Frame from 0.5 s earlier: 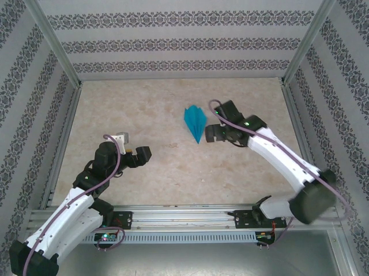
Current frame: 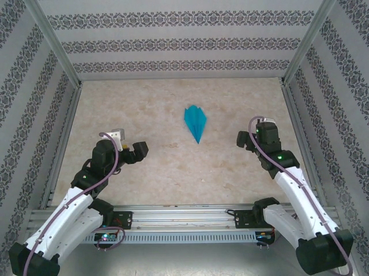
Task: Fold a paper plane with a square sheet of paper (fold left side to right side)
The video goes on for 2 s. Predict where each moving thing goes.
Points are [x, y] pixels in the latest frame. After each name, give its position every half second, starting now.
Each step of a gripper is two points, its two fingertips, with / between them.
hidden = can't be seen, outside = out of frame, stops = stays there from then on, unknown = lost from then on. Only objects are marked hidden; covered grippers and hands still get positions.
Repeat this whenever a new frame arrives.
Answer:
robot's left gripper: [127, 146]/[145, 144] [107, 143]/[128, 139] [105, 135]/[125, 133] [111, 132]/[130, 132] [110, 129]/[129, 129]
robot's right gripper: [243, 135]/[265, 140] [245, 134]/[265, 136] [239, 127]/[258, 128] stops

